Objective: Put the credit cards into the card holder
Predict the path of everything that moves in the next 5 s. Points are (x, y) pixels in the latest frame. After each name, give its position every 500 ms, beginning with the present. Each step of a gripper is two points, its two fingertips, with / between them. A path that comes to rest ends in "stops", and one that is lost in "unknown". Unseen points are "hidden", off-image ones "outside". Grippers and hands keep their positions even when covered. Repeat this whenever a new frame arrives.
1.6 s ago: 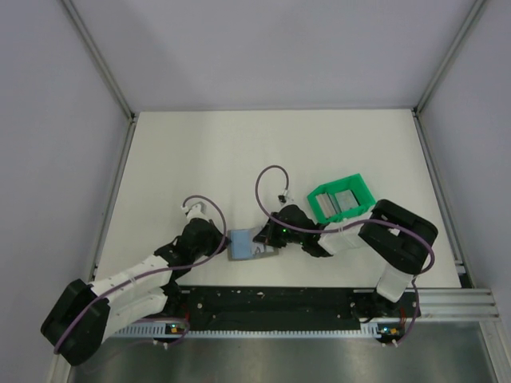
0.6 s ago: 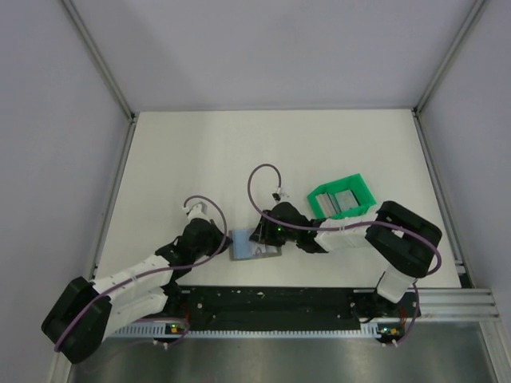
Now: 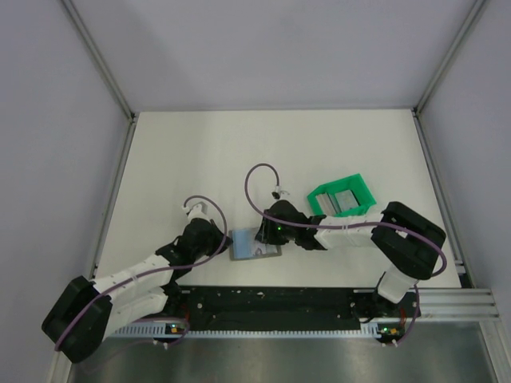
silver credit card: (261, 243) (256, 244) (251, 244) (247, 244) stops
robot's right gripper: (256, 238)/(263, 238) (251, 241)/(257, 241) (247, 243)/(253, 242) (245, 245)/(251, 244) (245, 242)/(253, 242) (246, 242)/(252, 241) (244, 242)/(251, 241) (246, 242)/(252, 241) (247, 241)/(255, 240) (245, 244)/(252, 243) (243, 244)/(250, 244)

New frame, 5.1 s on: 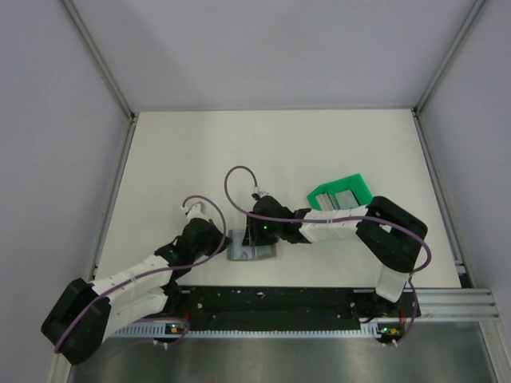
green plastic bin: (341, 199) (341, 199) (341, 199) (341, 199) (341, 199) (341, 199) (341, 199) (333, 203) (331, 203) (327, 205) (321, 207)
silver credit card: (329, 204) (329, 204) hidden hidden (329, 204) (329, 204) (329, 204) (322, 208) (321, 209) (317, 211) (309, 211)
robot's right gripper: (243, 244)/(251, 243) (249, 234)/(258, 233) (267, 237)/(276, 237) (260, 226)/(268, 225) (302, 187)/(313, 189) (324, 194)/(337, 196) (318, 196)/(331, 197) (312, 201)/(324, 202) (312, 202)/(325, 203) (305, 204)/(319, 208) (302, 200)/(317, 205)

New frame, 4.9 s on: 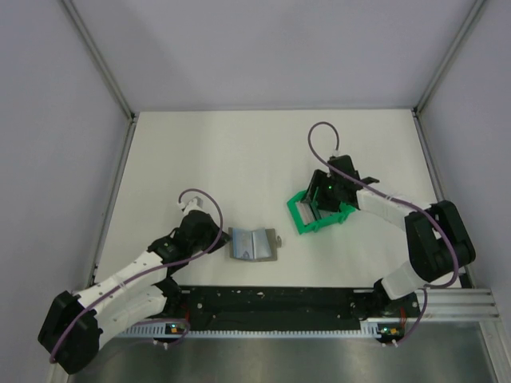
robot's left gripper: (230, 237)/(230, 237) (229, 238)/(230, 237) (219, 236)/(229, 232) (238, 215)/(251, 211) (269, 206)/(279, 203) (283, 216)/(292, 213) (289, 221)/(295, 220) (295, 218)/(295, 217) stops

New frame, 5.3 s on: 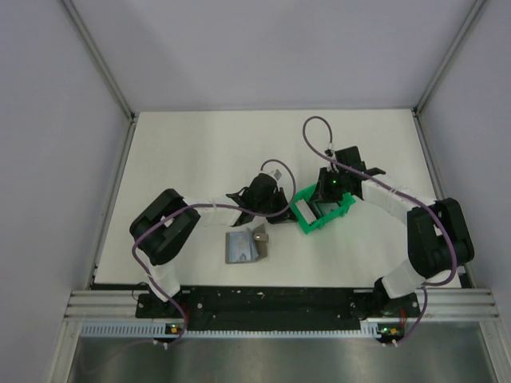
silver credit card: (315, 207) (319, 206) (323, 203) (323, 194) (307, 199) (268, 221) (237, 241) (238, 244) hidden hidden hidden
robot's left gripper: (297, 219)/(297, 219) (297, 219)/(297, 219) (296, 219)/(296, 219) (291, 209)/(293, 209) (251, 202)/(275, 197) (201, 226)/(224, 214) (189, 241)/(210, 225) (187, 247)/(205, 228) (187, 247)/(206, 228) (188, 246)/(208, 228) (202, 240)/(220, 226)
robot's right gripper: (312, 200)/(313, 200) (317, 203)/(319, 203) (322, 205)/(322, 205) (323, 189)/(323, 189) (309, 196)/(309, 196) (265, 219)/(265, 219) (233, 243)/(233, 243) (232, 244)/(232, 244) (231, 242)/(231, 242) (240, 238)/(240, 238) (249, 234)/(249, 234)

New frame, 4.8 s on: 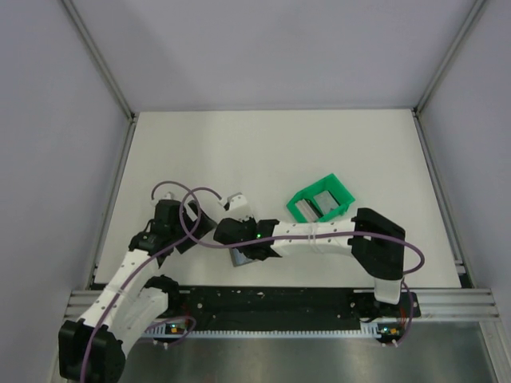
grey card holder with blue sleeves: (248, 245) (250, 245) (258, 243) (270, 238) (270, 240) (271, 239) (267, 237) stops
silver credit card: (242, 248) (244, 249) (251, 246) (263, 240) (261, 243) (262, 242) (259, 239) hidden hidden hidden hidden
robot's left gripper: (197, 240)/(215, 225) (208, 244)/(225, 231) (215, 246)/(230, 235) (226, 248)/(241, 239) (248, 240)/(256, 235) (252, 236)/(252, 236) (248, 231)/(248, 231) stops
robot's right gripper: (246, 236)/(246, 236) (253, 231)/(253, 231) (266, 228)/(266, 228) (273, 232)/(273, 232) (272, 232)/(272, 232) (272, 232)/(272, 232) (271, 232)/(271, 232) (260, 219)/(260, 219) (256, 224)/(256, 224) stops

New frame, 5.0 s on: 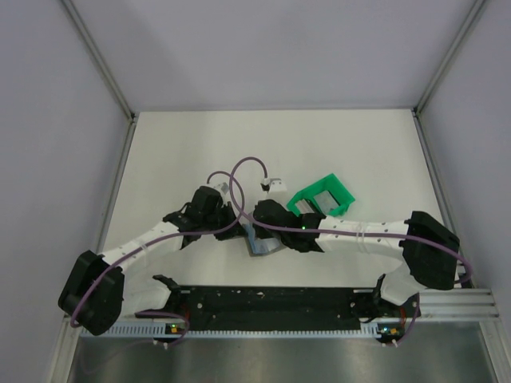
silver credit card: (258, 226) hidden hidden hidden (259, 219) (264, 229) (267, 235) (268, 235) (268, 235) (266, 234) (263, 234)
robot's left gripper: (246, 234)/(246, 234) (247, 233)/(247, 233) (247, 233)/(247, 233) (246, 234)/(246, 234) (240, 236)/(240, 236) (237, 239)/(237, 239) stops
robot's right gripper: (254, 224)/(254, 224) (254, 226)/(254, 226) (260, 224)/(260, 224) (264, 223)/(264, 223) (253, 225)/(253, 225) (262, 225)/(262, 225) (269, 236)/(269, 236) (267, 235)/(267, 235) (266, 231)/(266, 231) (262, 234)/(262, 234) (261, 232)/(261, 232)

